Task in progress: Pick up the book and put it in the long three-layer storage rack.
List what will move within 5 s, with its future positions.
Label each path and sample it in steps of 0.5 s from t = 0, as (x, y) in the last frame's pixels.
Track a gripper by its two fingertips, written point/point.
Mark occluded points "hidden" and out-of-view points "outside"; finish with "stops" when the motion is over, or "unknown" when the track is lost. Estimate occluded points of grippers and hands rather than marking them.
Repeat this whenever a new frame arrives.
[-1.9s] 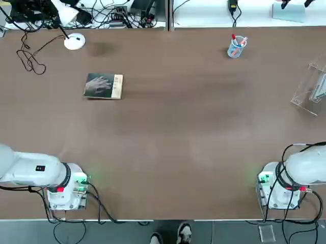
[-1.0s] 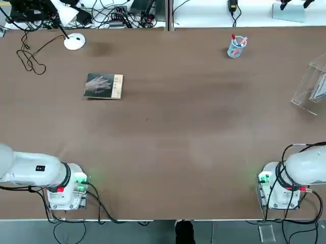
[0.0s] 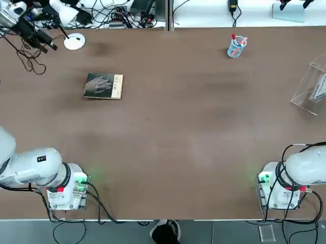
left gripper: (46, 52)/(56, 49) (54, 59)/(62, 55) (62, 67)/(68, 63) (66, 74)/(71, 68) (71, 76)/(75, 69) (75, 77)/(79, 71) (80, 79)/(84, 72) (83, 80)/(87, 73) (86, 80)/(89, 74) (88, 80)/(91, 73) (89, 80)/(92, 73)
right gripper: (281, 10)/(304, 8) (281, 10)/(304, 8) (281, 10)/(304, 8) (282, 12)/(305, 10) (284, 10)/(308, 8) (286, 9)/(310, 7) (286, 9)/(311, 7) (285, 9)/(310, 7) (283, 10)/(308, 7) stops

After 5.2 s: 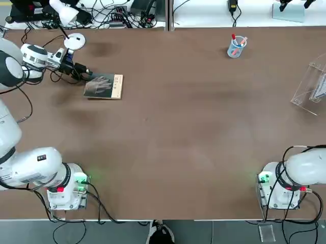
dark book with hands on its cover: (103, 86) (103, 86) (103, 86) (104, 86) (104, 86) (105, 86) (104, 87) (103, 86) (101, 78) (105, 65) (111, 58)
left gripper: (90, 80)/(92, 73) (91, 80)/(93, 74) (92, 80)/(94, 75) (93, 80)/(95, 77) (94, 80)/(95, 78) (94, 81)/(95, 80) (93, 81)/(94, 80) (92, 79)/(93, 78) (90, 68)/(91, 67) (93, 54)/(94, 53) (99, 45)/(100, 43)

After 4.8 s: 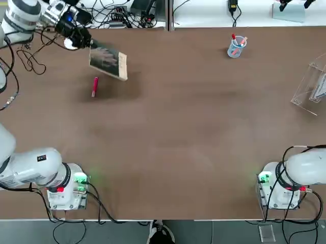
dark book with hands on its cover: (108, 60) (115, 54) (121, 52) (134, 50) (153, 48) (170, 43) (184, 33) (194, 29) (198, 31) (200, 35) (203, 39)
left gripper: (96, 47)/(97, 46) (103, 40)/(105, 39) (110, 38)/(111, 37) (123, 35)/(124, 33) (140, 33)/(141, 32) (155, 29)/(156, 28) (167, 23)/(168, 21) (176, 20)/(177, 18) (179, 22)/(180, 21) (182, 26)/(183, 25) (185, 30)/(186, 29)
right gripper: (281, 11)/(306, 8) (281, 11)/(306, 8) (281, 11)/(306, 8) (281, 11)/(306, 8) (281, 12)/(306, 9) (281, 12)/(306, 9) (281, 12)/(306, 9) (280, 12)/(304, 10) (275, 12)/(298, 12) (271, 13)/(290, 18) (266, 14)/(283, 23)

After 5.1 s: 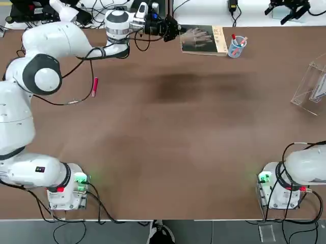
dark book with hands on its cover: (203, 40) (205, 43) (207, 45) (209, 46) (210, 47) (211, 46) (212, 47) (213, 47) stops
left gripper: (185, 31)/(186, 29) (187, 34)/(188, 33) (189, 35)/(190, 34) (191, 37)/(192, 35) (192, 37)/(193, 36) (194, 37)/(194, 36) (194, 38)/(195, 36) (196, 38)/(196, 37) stops
right gripper: (265, 14)/(282, 24) (255, 16)/(267, 30) (252, 20)/(261, 35) (249, 24)/(255, 39) (247, 27)/(250, 44) (244, 30)/(245, 48) (243, 35)/(242, 52) (241, 40)/(240, 56) (238, 41)/(239, 58) (235, 45)/(237, 61) (234, 49)/(236, 60)

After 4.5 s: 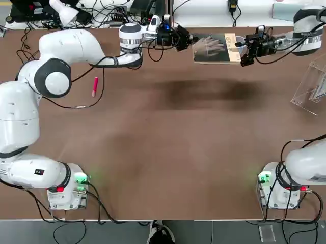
dark book with hands on its cover: (215, 48) (215, 48) (215, 48) (216, 47) (219, 43) (225, 41) (236, 41) (248, 42) (260, 43) (270, 46) (280, 49)
left gripper: (198, 40)/(198, 38) (198, 40)/(198, 38) (198, 40)/(198, 38) (197, 40)/(198, 37) (197, 42)/(198, 34) (196, 42)/(197, 32) (192, 42)/(194, 33) (185, 41)/(189, 33) (179, 41)/(184, 34) (173, 41)/(181, 35) (158, 41)/(167, 38)
right gripper: (235, 45)/(237, 61) (234, 49)/(236, 60) (232, 53)/(235, 59) (232, 52)/(235, 56) (235, 46)/(237, 50) (242, 40)/(244, 44) (252, 38)/(255, 41) (264, 37)/(266, 40) (275, 37)/(276, 39) (284, 38)/(286, 40) (293, 41)/(294, 43)

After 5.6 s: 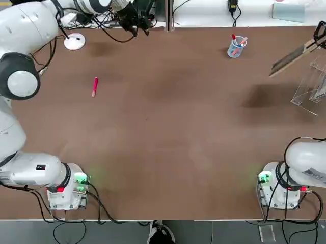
dark book with hands on its cover: (294, 58) (303, 62) (311, 65) (320, 69) (323, 69) (325, 70) (324, 69) (324, 69) (324, 71) (324, 74) (324, 75)
left gripper: (136, 36)/(148, 35) (128, 35)/(142, 35) (120, 33)/(135, 34) (112, 32)/(129, 34) (105, 35)/(123, 37) (97, 37)/(115, 39) (88, 38)/(105, 40) (79, 39)/(96, 41) (76, 40)/(94, 42) (73, 40)/(92, 43) (71, 41)/(90, 44)

